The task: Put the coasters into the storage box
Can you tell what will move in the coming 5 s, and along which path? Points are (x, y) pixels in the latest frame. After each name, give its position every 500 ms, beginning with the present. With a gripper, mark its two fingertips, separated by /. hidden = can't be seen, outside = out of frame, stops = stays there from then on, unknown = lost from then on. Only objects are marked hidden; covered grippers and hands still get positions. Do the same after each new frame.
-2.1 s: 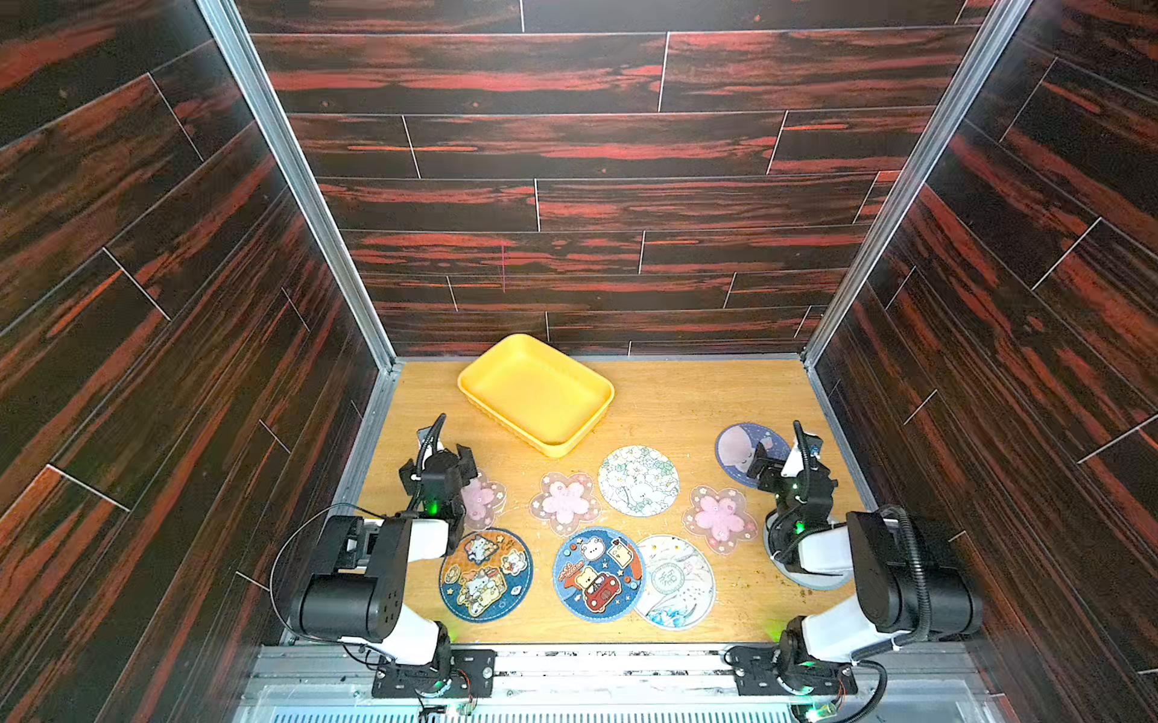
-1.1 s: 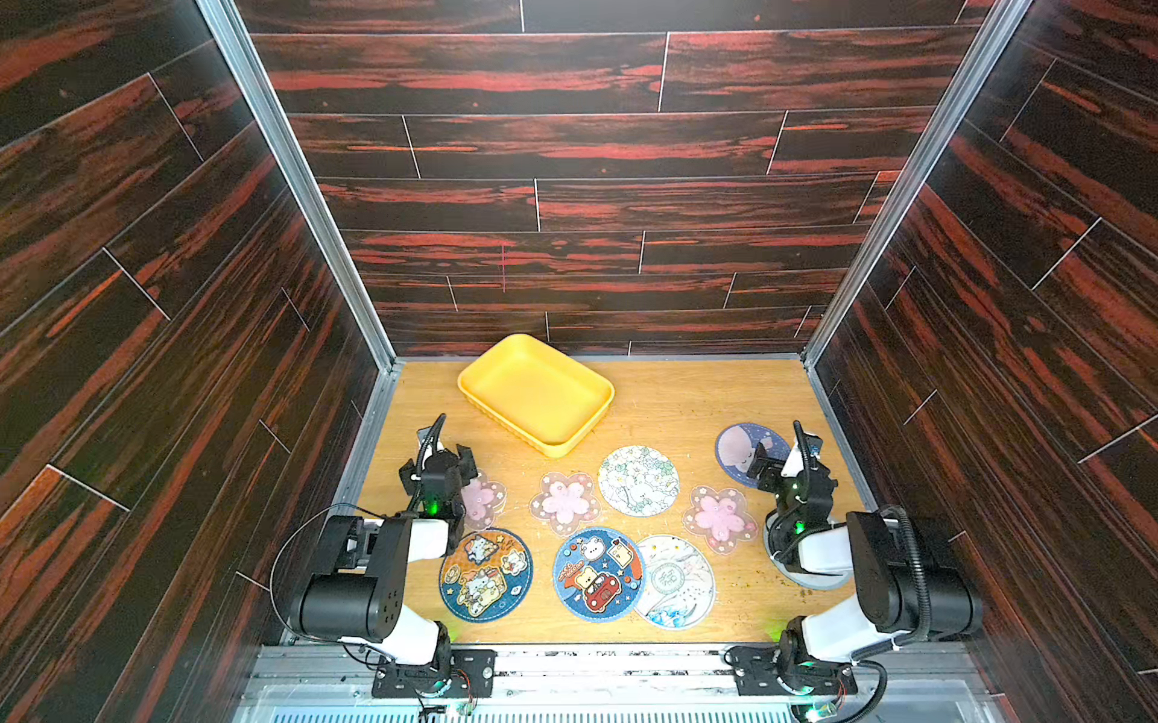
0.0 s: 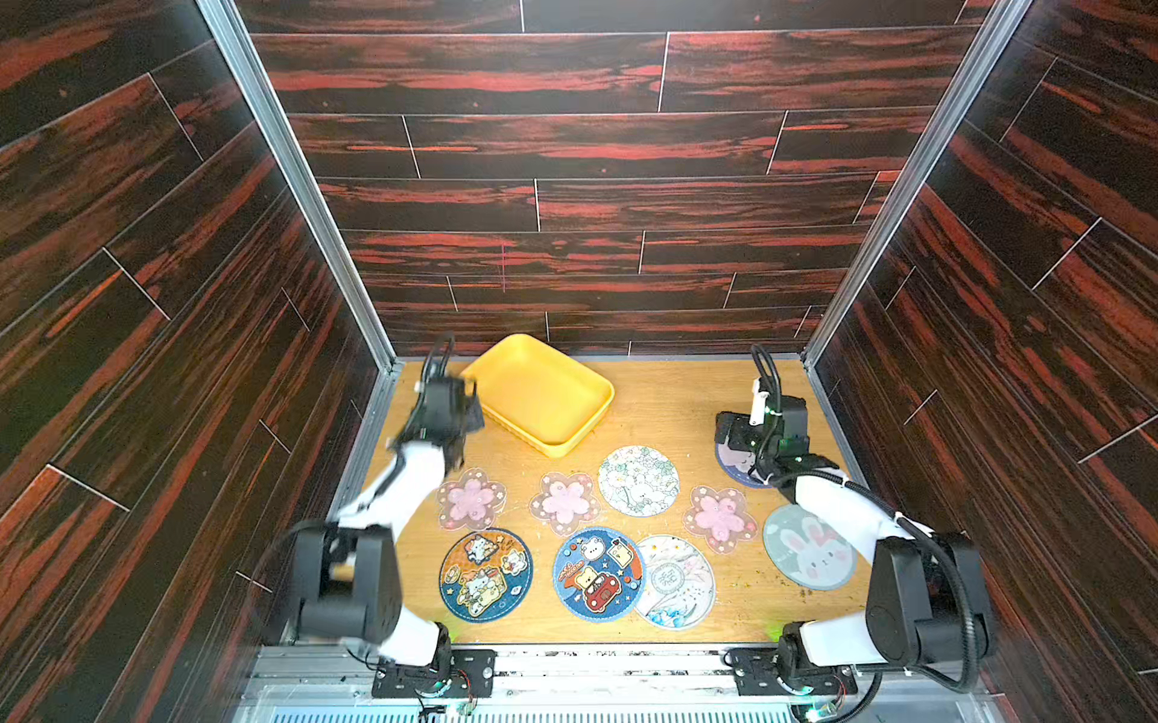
robot's left gripper: (429, 413)/(467, 405) (450, 383)/(475, 376) (453, 398)/(476, 388) (468, 410)/(486, 398) (481, 419)/(490, 412) (487, 422)/(489, 420) (488, 436)/(489, 434) (498, 438)/(499, 436) (504, 437)/(505, 430) (518, 443)/(520, 430) (535, 446)/(538, 433)
robot's right gripper: (724, 412)/(766, 419) (713, 419)/(752, 427) (710, 420)/(748, 430) (710, 421)/(748, 431) (711, 417)/(749, 426) (710, 418)/(748, 426) (708, 418)/(745, 426) (706, 420)/(742, 429) (706, 420)/(742, 429) (706, 421)/(741, 430) (703, 429)/(738, 438)

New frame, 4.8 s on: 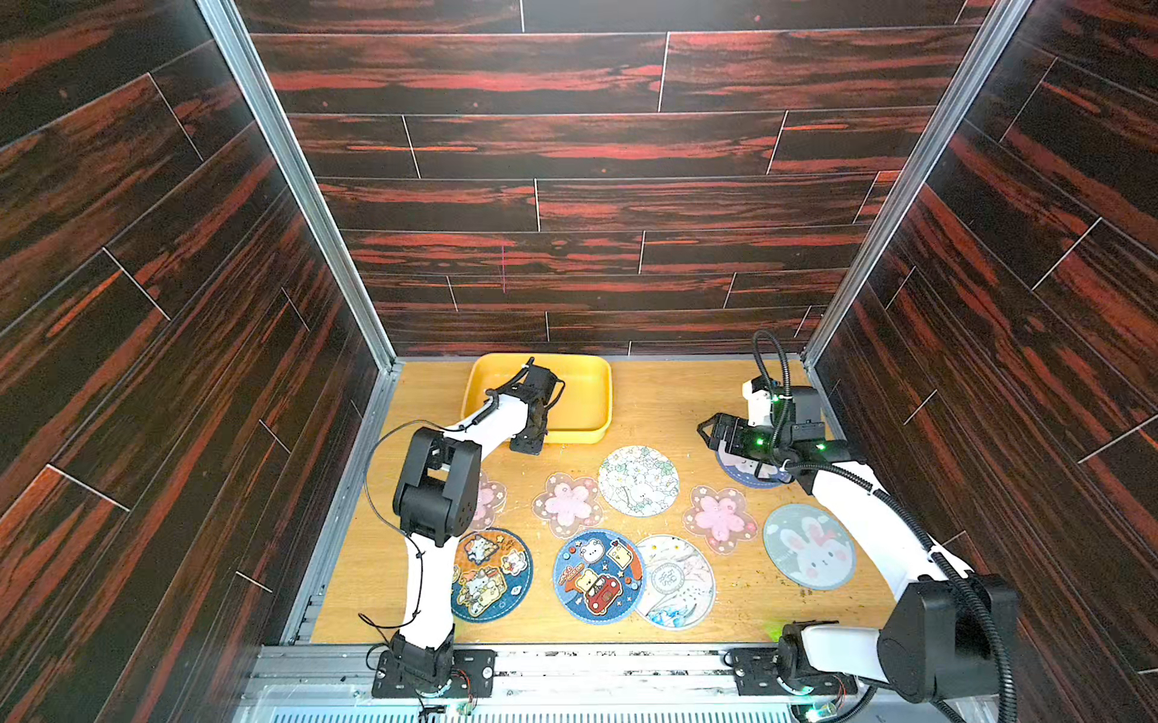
pink flower coaster: (566, 502) (566, 502) (566, 502) (566, 502) (566, 502) (566, 502) (566, 502) (566, 502) (566, 502) (581, 476) (596, 450)
robot's left gripper: (529, 446)/(531, 433) (537, 448)/(542, 429) (518, 470)/(541, 450) (515, 509)/(541, 493) (522, 505)/(548, 494) (527, 500)/(551, 491) (533, 501)/(556, 493) (534, 501)/(555, 494) (536, 501)/(556, 494) (535, 502)/(559, 493) (515, 495)/(543, 481)
robot's right gripper: (705, 426)/(740, 435) (694, 434)/(728, 443) (664, 456)/(695, 462) (605, 482)/(632, 483) (581, 495)/(608, 497) (582, 501)/(606, 503) (580, 500)/(602, 501) (579, 500)/(600, 501) (582, 501)/(596, 502) (588, 503)/(591, 503) (612, 459)/(614, 460)

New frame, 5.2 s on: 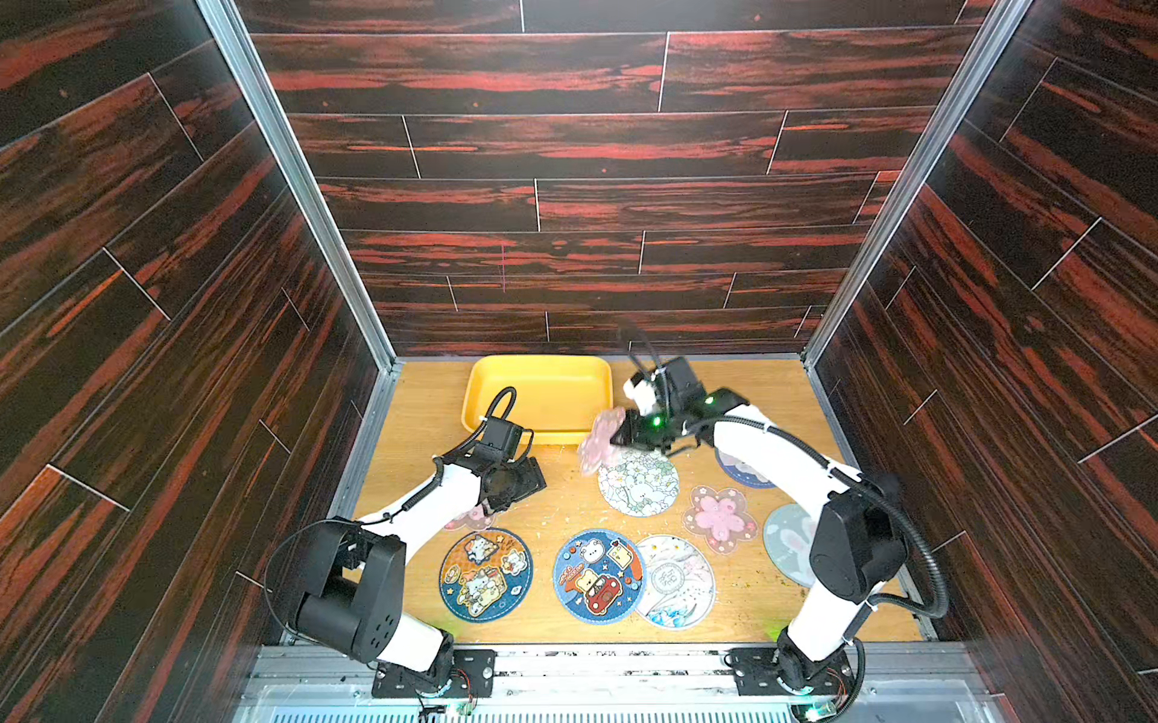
yellow storage box: (537, 398) (537, 398) (537, 398) (537, 398) (539, 398) (543, 399) (543, 399) (545, 399) (559, 400) (581, 402) (590, 403)
pink flower coaster: (601, 441) (574, 374) (558, 381) (557, 402) (552, 416) (555, 416) (556, 416) (557, 416) (570, 418) (594, 419) (603, 419)
robot's left gripper: (516, 495)/(543, 481) (527, 496)/(553, 481) (533, 497)/(558, 482) (534, 499)/(559, 484) (532, 501)/(558, 486) (532, 498)/(558, 483) (533, 496)/(559, 481) (533, 495)/(559, 480) (533, 495)/(558, 480) (534, 496)/(560, 481) (554, 481)/(581, 469)
robot's right gripper: (615, 439)/(617, 439) (584, 371)/(585, 372) (565, 378)/(567, 379) (570, 391)/(578, 393) (577, 393)/(599, 396) (593, 388)/(621, 387) (602, 386)/(630, 383) (615, 388)/(641, 387) (629, 403)/(652, 403) (650, 410)/(674, 411) (651, 406)/(680, 407)

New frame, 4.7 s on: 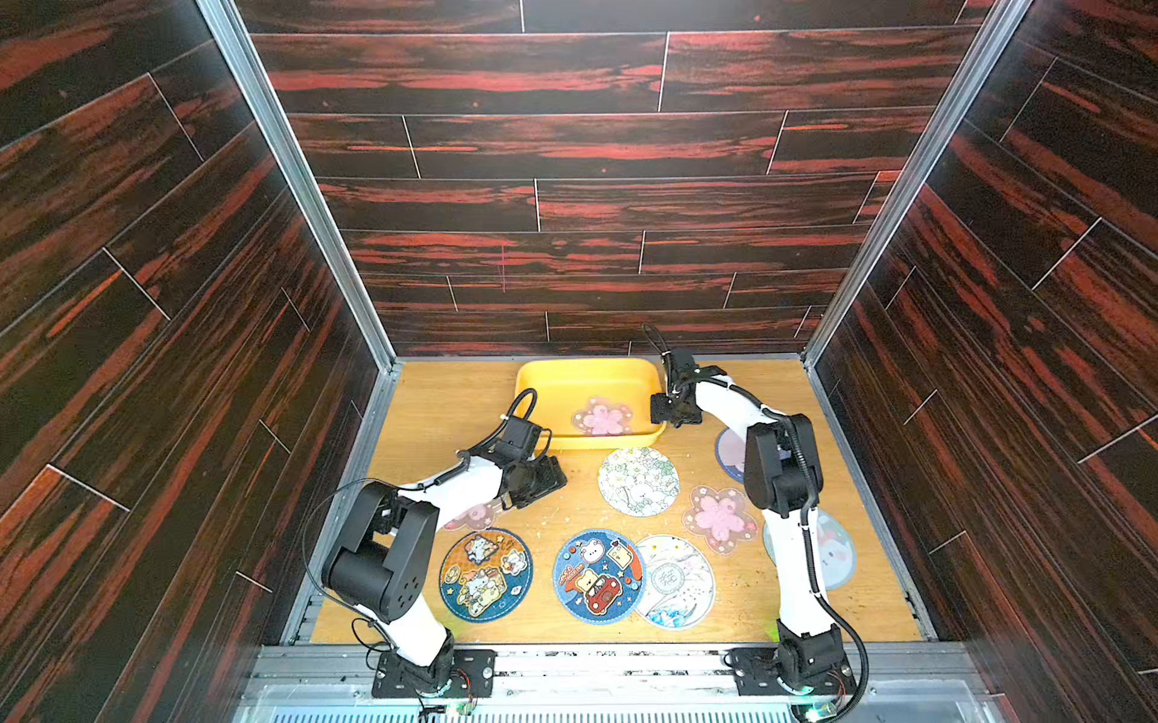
round white floral coaster: (639, 481) (639, 481) (639, 481) (639, 481) (639, 481) (638, 481) (639, 482) (645, 468) (642, 411) (617, 367) (603, 375)
robot's left gripper: (540, 494)/(566, 480) (566, 478)/(594, 466) (579, 485)/(609, 474) (586, 478)/(615, 469) (593, 479)/(622, 470) (598, 482)/(625, 473) (598, 483)/(625, 474) (575, 495)/(603, 483) (557, 495)/(586, 481) stops
robot's right gripper: (656, 410)/(683, 411) (654, 400)/(684, 402) (660, 461)/(688, 465) (658, 463)/(684, 467) (655, 471)/(680, 475) (648, 473)/(671, 476) (661, 480)/(661, 480) (662, 470)/(663, 470) (657, 429)/(657, 429) (623, 359)/(623, 359) (596, 363)/(596, 363)

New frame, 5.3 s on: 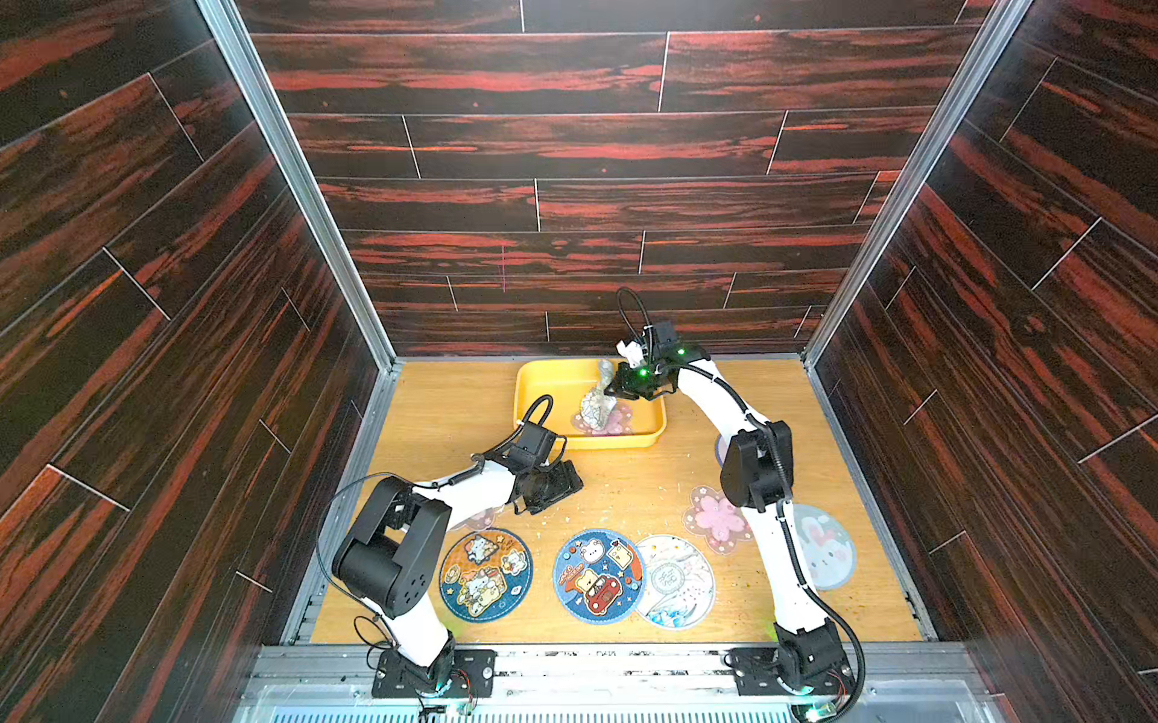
pink flower coaster: (720, 519) (720, 519) (720, 519) (720, 519) (720, 519) (718, 518) (707, 515) (703, 513) (689, 506) (651, 494) (633, 499)
robot's left gripper: (554, 500)/(582, 484) (551, 502)/(580, 486) (547, 502)/(577, 488) (557, 495)/(588, 482) (561, 496)/(593, 483) (560, 497)/(593, 485) (560, 498)/(593, 485) (563, 496)/(596, 484) (563, 496)/(596, 484) (565, 498)/(598, 485) (582, 498)/(613, 488)
robot's right gripper: (606, 386)/(607, 386) (619, 398)/(634, 399) (624, 400)/(649, 402) (674, 446)/(704, 455) (724, 493)/(757, 514) (717, 484)/(748, 505) (699, 470)/(730, 487) (714, 502)/(749, 522) (687, 492)/(719, 511) (650, 471)/(679, 488) (638, 481)/(667, 491)

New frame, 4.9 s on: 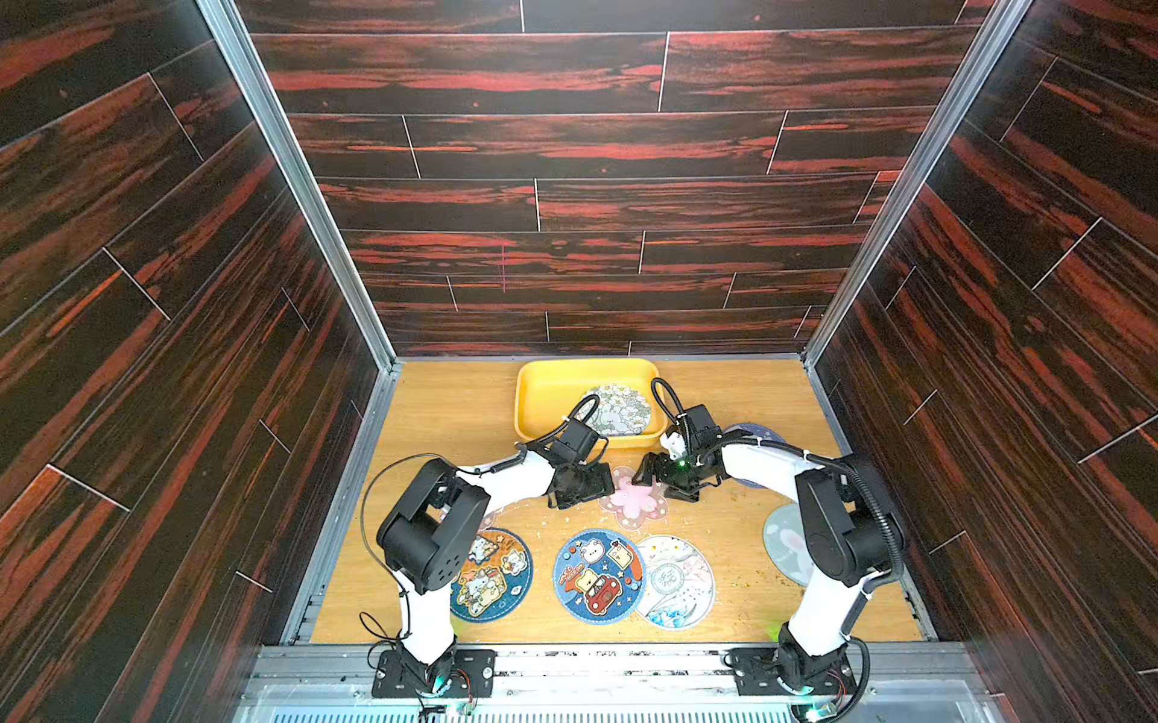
pink flower coaster: (633, 499) (633, 499) (632, 499) (631, 498) (630, 492) (635, 492) (632, 420) (610, 383) (601, 396) (599, 408) (599, 412)
robot's right gripper: (634, 478)/(664, 489) (651, 487)/(677, 494) (641, 492)/(666, 497) (639, 492)/(664, 497) (641, 491)/(656, 495) (652, 491)/(654, 492) (653, 425)/(655, 426) (618, 375)/(621, 376) (611, 395)/(615, 397) (616, 403)/(635, 407) (661, 394)/(688, 402)

